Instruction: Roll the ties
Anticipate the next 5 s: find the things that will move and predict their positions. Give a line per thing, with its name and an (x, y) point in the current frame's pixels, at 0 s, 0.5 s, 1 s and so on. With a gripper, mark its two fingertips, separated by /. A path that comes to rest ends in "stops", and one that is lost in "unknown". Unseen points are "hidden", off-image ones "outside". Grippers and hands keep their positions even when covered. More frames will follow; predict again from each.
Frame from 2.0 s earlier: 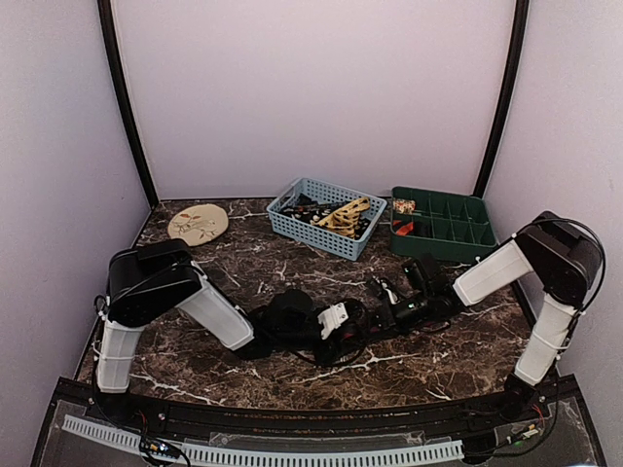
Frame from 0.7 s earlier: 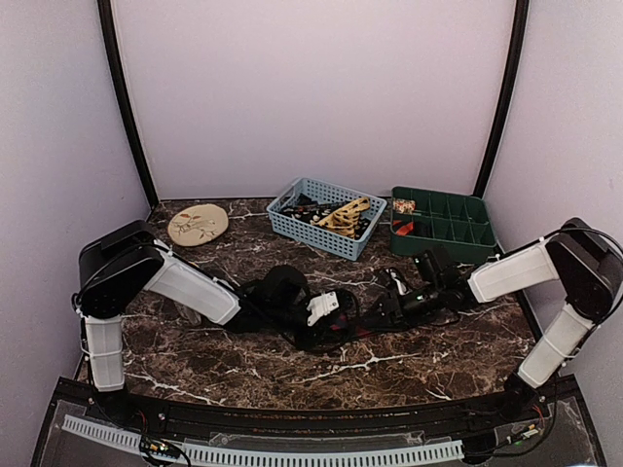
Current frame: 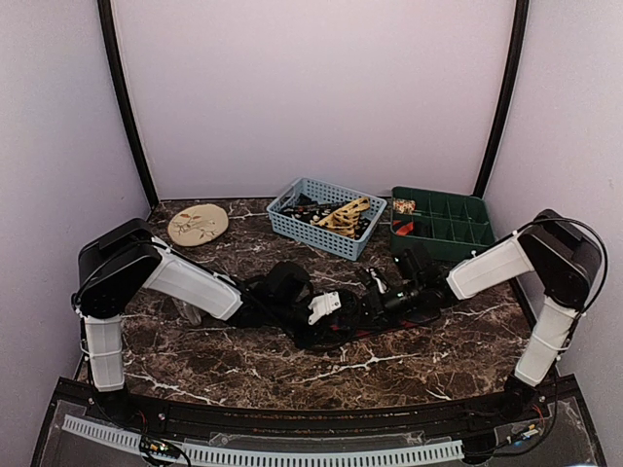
robot's left gripper: (335, 329)/(337, 339) (326, 323)/(332, 346) (326, 318)/(337, 341) (350, 315)/(357, 329) (342, 328)/(344, 339) (337, 328)/(339, 338) (332, 328)/(334, 338) (332, 328)/(334, 338) (330, 325)/(333, 340) (320, 319)/(327, 344) (341, 323)/(347, 338)
robot's right gripper: (344, 324)/(346, 325) (349, 326)/(349, 326) (355, 329)/(355, 329) (355, 329)/(355, 329) (355, 308)/(360, 310) (363, 327)/(366, 328) (364, 322)/(372, 325) (336, 318)/(344, 323) (337, 328)/(337, 328) (351, 332)/(351, 332) (351, 332)/(351, 332)

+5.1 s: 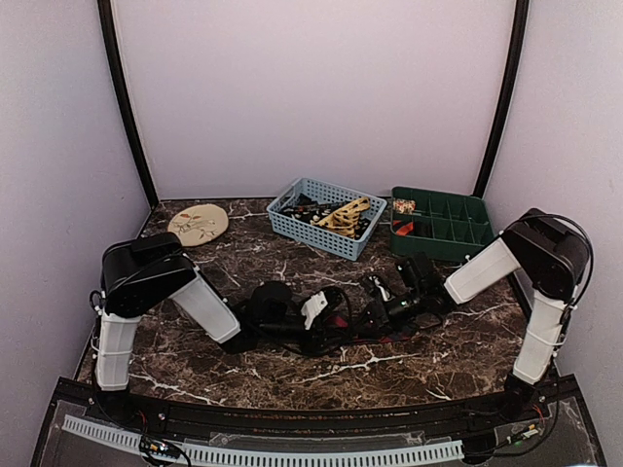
robot's left gripper: (342, 326)/(346, 336) (342, 324)/(345, 334) (341, 324)/(345, 336) (336, 320)/(346, 349) (352, 323)/(359, 342) (354, 331)/(357, 340) (354, 331)/(357, 340) (354, 330)/(356, 340) (353, 330)/(355, 339) (352, 330)/(354, 339) (347, 330)/(349, 339)
robot's right gripper: (351, 330)/(353, 331) (354, 314)/(362, 319) (350, 322)/(350, 322) (365, 333)/(365, 333) (364, 333)/(364, 333) (367, 321)/(370, 322) (376, 336)/(380, 338) (375, 337)/(379, 339) (370, 333)/(370, 333) (370, 340)/(374, 341) (370, 333)/(370, 333)

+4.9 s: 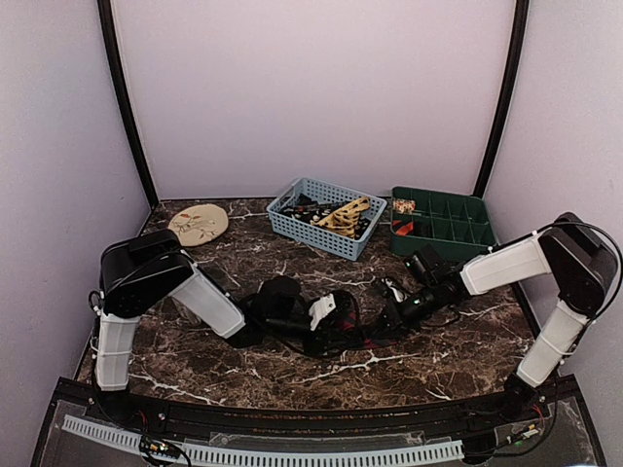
robot's right gripper: (371, 335)/(371, 335) (367, 334)/(367, 334) (365, 336)/(365, 336) (364, 327)/(371, 329) (353, 323)/(360, 328) (358, 332)/(358, 332) (368, 334)/(368, 334) (368, 334)/(368, 334) (365, 309)/(375, 313) (365, 322)/(366, 322) (374, 324)/(374, 324)

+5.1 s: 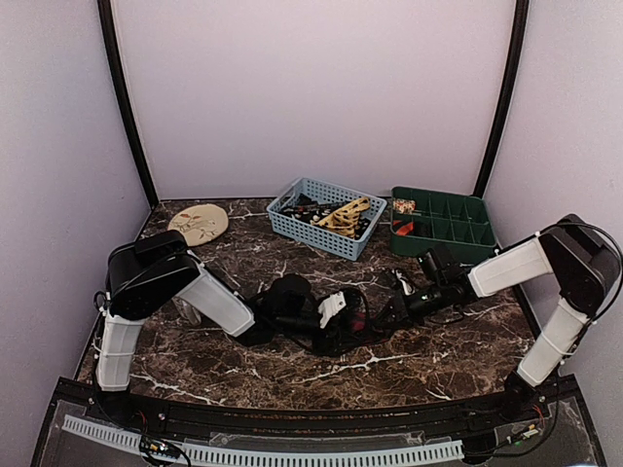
red and navy striped tie: (362, 326) (365, 325) (366, 327) (363, 327) (363, 327) (362, 327) (360, 327) (362, 327) (363, 327) (382, 295) (420, 228)
robot's left gripper: (356, 323)/(361, 342) (366, 324)/(369, 335) (362, 328)/(363, 336) (362, 328)/(363, 337) (362, 328)/(363, 337) (362, 328)/(363, 337) (354, 323)/(358, 347) (358, 316)/(366, 347) (359, 317)/(368, 349) (339, 315)/(352, 348) (331, 311)/(345, 344)
robot's right gripper: (375, 325)/(375, 325) (376, 326)/(376, 326) (390, 315)/(401, 324) (374, 318)/(383, 331) (368, 318)/(377, 332) (369, 323)/(371, 325) (369, 322)/(370, 323) (369, 323)/(369, 324) (373, 321)/(373, 321) (388, 300)/(389, 300) (436, 199)/(436, 199)

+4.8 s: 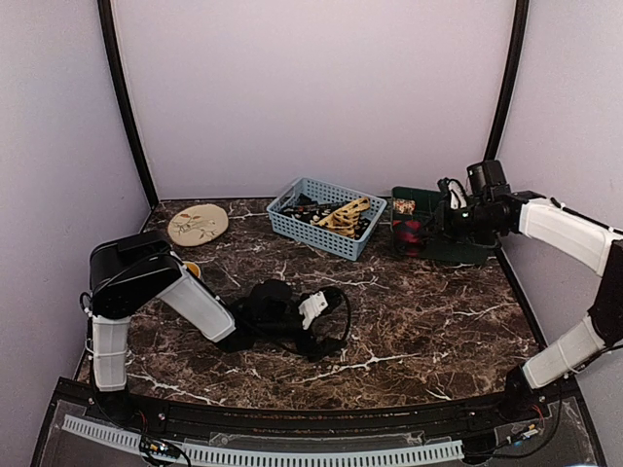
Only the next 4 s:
red and navy striped tie: (409, 236) (442, 211) (444, 208) (446, 211) (443, 226) (443, 231) (443, 232) (443, 232) hidden
robot's left gripper: (333, 311)/(346, 344) (327, 307)/(342, 340) (327, 303)/(342, 337) (325, 295)/(342, 329) (322, 295)/(339, 329) (320, 293)/(337, 326) (318, 290)/(335, 322) (305, 242)/(332, 266) (273, 253)/(308, 262)
robot's right gripper: (420, 232)/(421, 232) (448, 203)/(449, 203) (451, 183)/(451, 183) (451, 202)/(451, 201) (444, 223)/(444, 222) (439, 235)/(440, 229) (440, 208)/(452, 178) (443, 157)/(472, 140) (397, 244)/(419, 245)

